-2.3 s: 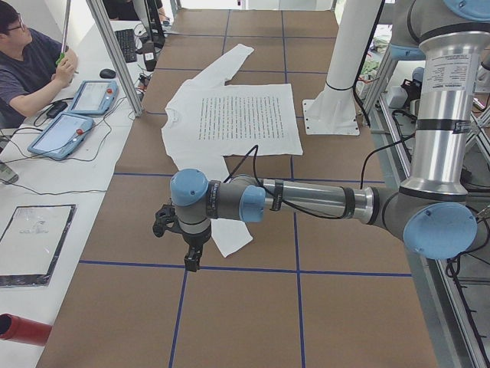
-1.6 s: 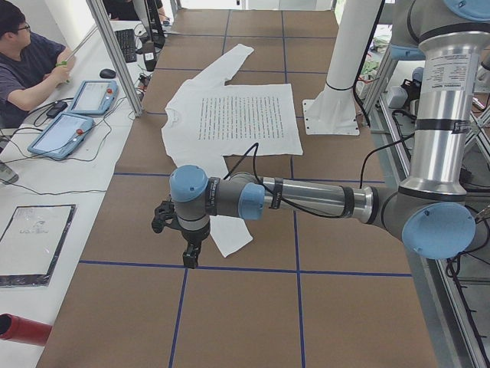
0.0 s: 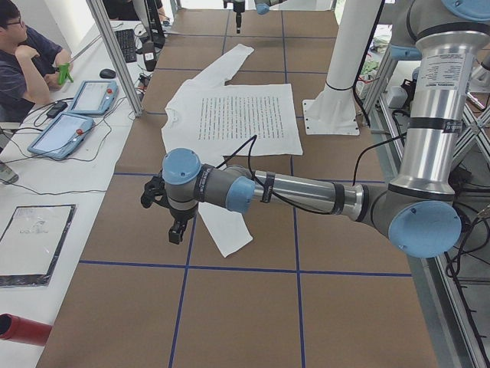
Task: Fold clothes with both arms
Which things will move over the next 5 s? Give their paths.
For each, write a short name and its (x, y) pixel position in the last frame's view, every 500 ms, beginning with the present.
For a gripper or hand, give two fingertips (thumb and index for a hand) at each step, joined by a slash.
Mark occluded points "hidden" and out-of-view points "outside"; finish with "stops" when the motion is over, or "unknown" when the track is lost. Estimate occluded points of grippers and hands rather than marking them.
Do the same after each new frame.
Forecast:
hand on the left: (32, 51)/(38, 55) (28, 50)/(34, 55) (22, 46)/(24, 46) (18, 45)/(17, 41) (16, 48)/(17, 43) (15, 51)/(17, 47) stops
robot's right gripper: (240, 34)/(240, 29) (243, 46)/(243, 40) (245, 50)/(244, 44) (246, 50)/(245, 44) (245, 49)/(245, 46) (242, 48)/(242, 47) (240, 44)/(240, 44) (232, 40)/(232, 40) (217, 35)/(217, 35) (213, 42)/(213, 42) (214, 54)/(214, 54)

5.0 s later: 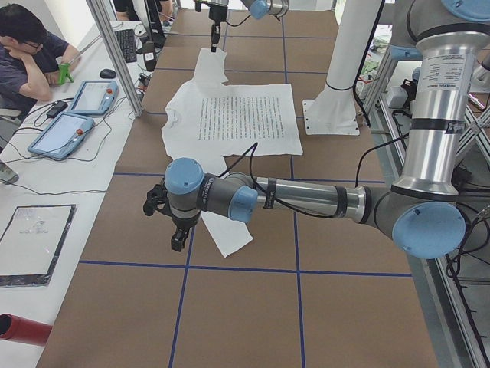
hand on the left: (15, 53)/(18, 48) (15, 53)/(18, 48) (15, 53)/(18, 48) (15, 53)/(18, 48) (17, 50)/(16, 48) (20, 47)/(15, 47) (50, 55)/(55, 53) (59, 58)/(66, 55) stops
hand on the right: (57, 73)/(57, 81) (57, 73)/(57, 81) (57, 73)/(57, 81) (57, 73)/(57, 81) (54, 72)/(56, 81) (51, 71)/(54, 81) (62, 61)/(66, 71) (65, 59)/(69, 69) stops
robot's left gripper: (181, 246)/(193, 220) (181, 246)/(193, 221) (181, 246)/(192, 220) (180, 245)/(191, 220) (178, 245)/(190, 220) (178, 245)/(190, 220) (178, 246)/(190, 221) (178, 246)/(190, 221) (177, 240)/(186, 215) (198, 237)/(201, 213) (224, 241)/(222, 219)
robot's right gripper: (214, 53)/(214, 53) (212, 69)/(211, 68) (211, 83)/(211, 82) (204, 105)/(204, 105) (210, 120)/(210, 120) (215, 125)/(214, 125) (221, 129)/(221, 128) (224, 133)/(221, 126) (227, 128)/(223, 117) (227, 96)/(226, 84) (225, 62)/(226, 51)

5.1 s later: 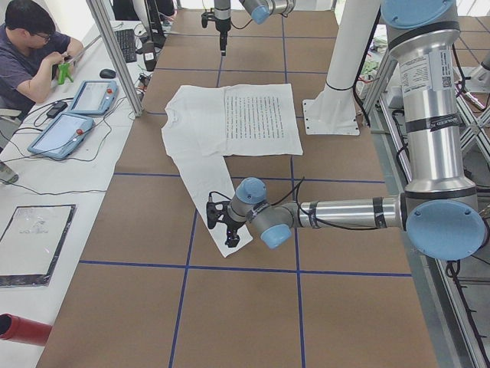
hand on the left: (59, 57)/(67, 54) (59, 58)/(67, 55) (59, 58)/(67, 55) (59, 58)/(67, 55) (59, 58)/(67, 55) (60, 58)/(68, 55) (61, 58)/(68, 56) (61, 58)/(68, 57) (62, 58)/(68, 58) (46, 53)/(49, 52) (27, 46)/(25, 43)
hand on the right: (66, 59)/(70, 69) (66, 59)/(70, 69) (66, 59)/(70, 69) (66, 59)/(70, 69) (66, 59)/(70, 69) (66, 59)/(70, 69) (66, 59)/(69, 69) (65, 60)/(69, 70) (65, 60)/(68, 70) (63, 63)/(65, 73) (61, 66)/(60, 76)
robot's left gripper: (227, 242)/(224, 220) (236, 250)/(234, 229) (242, 257)/(242, 236) (242, 257)/(242, 236) (238, 258)/(238, 237) (240, 259)/(241, 239) (240, 256)/(242, 237) (240, 253)/(241, 236) (240, 253)/(241, 236) (240, 253)/(240, 238) (236, 240)/(236, 239)

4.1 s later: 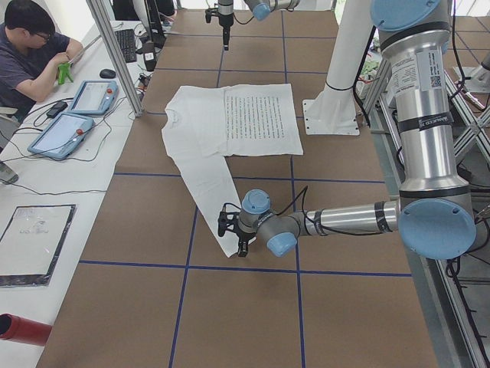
white long-sleeved shirt with printed text: (224, 139) (225, 137) (225, 136) (225, 133) (226, 129) (227, 123) (228, 117) (230, 119) stops
hand on the left: (62, 58)/(68, 58) (42, 51)/(44, 50) (22, 44)/(20, 41) (14, 43)/(9, 39) (17, 47)/(12, 43) stops
hand on the right: (65, 61)/(68, 71) (63, 64)/(64, 74) (60, 67)/(59, 77) (59, 68)/(57, 79) (58, 68)/(57, 79) (59, 68)/(59, 78) (60, 68)/(61, 77) (60, 68)/(62, 77) (60, 68)/(63, 77) (59, 68)/(57, 76) (57, 68)/(50, 74)
robot's left gripper: (240, 253)/(241, 236) (240, 252)/(240, 240) (235, 235)/(235, 234) (228, 194)/(228, 193) (206, 135)/(207, 135) (197, 85)/(197, 85) (201, 55)/(201, 54) (209, 61)/(209, 60) (215, 80)/(215, 79) (221, 91)/(221, 91) (227, 89)/(227, 88)
robot's right gripper: (228, 51)/(229, 41) (228, 51)/(229, 41) (228, 50)/(229, 41) (229, 50)/(230, 40) (235, 47)/(236, 38) (240, 45)/(241, 36) (241, 45)/(242, 35) (240, 46)/(241, 36) stops

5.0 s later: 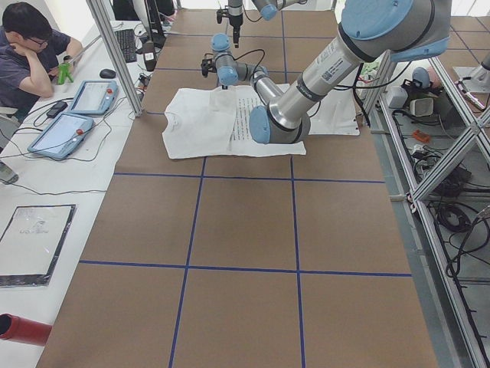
hand on the right: (57, 68)/(50, 74) (56, 68)/(53, 75) (54, 68)/(56, 77) (54, 68)/(58, 77) stops
robot's left gripper: (226, 89)/(226, 89) (230, 87)/(230, 86) (231, 84)/(232, 74) (231, 93)/(232, 78) (236, 103)/(236, 88) (244, 120)/(247, 104) (248, 132)/(251, 116) stops
robot's right gripper: (238, 48)/(239, 38) (238, 49)/(239, 39) (238, 50)/(239, 40) (237, 53)/(238, 44) (249, 62)/(250, 53) (270, 74)/(270, 65) (286, 82)/(285, 72) (288, 87)/(287, 77) (288, 88)/(287, 79) (288, 88)/(288, 81) (289, 87)/(288, 83)

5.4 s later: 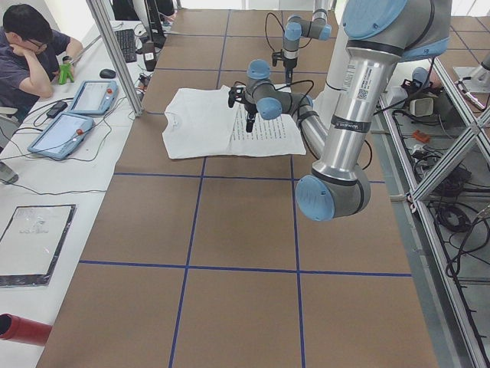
hand on the left: (17, 49)/(11, 44) (17, 49)/(11, 44) (17, 49)/(11, 44) (17, 49)/(11, 44) (17, 49)/(11, 44) (17, 48)/(11, 44) (17, 48)/(11, 43) (17, 47)/(11, 43) (19, 44)/(14, 40) (25, 37)/(20, 33) (35, 38)/(34, 33)
robot's left gripper: (249, 132)/(252, 116) (249, 131)/(252, 115) (249, 132)/(252, 116) (250, 133)/(252, 117) (274, 145)/(272, 129) (304, 149)/(299, 135) (308, 157)/(303, 144) (308, 158)/(303, 146) (306, 157)/(302, 146) stops
robot's right gripper: (289, 88)/(289, 83) (290, 88)/(289, 83) (290, 86)/(290, 86) (288, 85)/(288, 85) (286, 84)/(286, 84) (284, 83)/(284, 83) stops

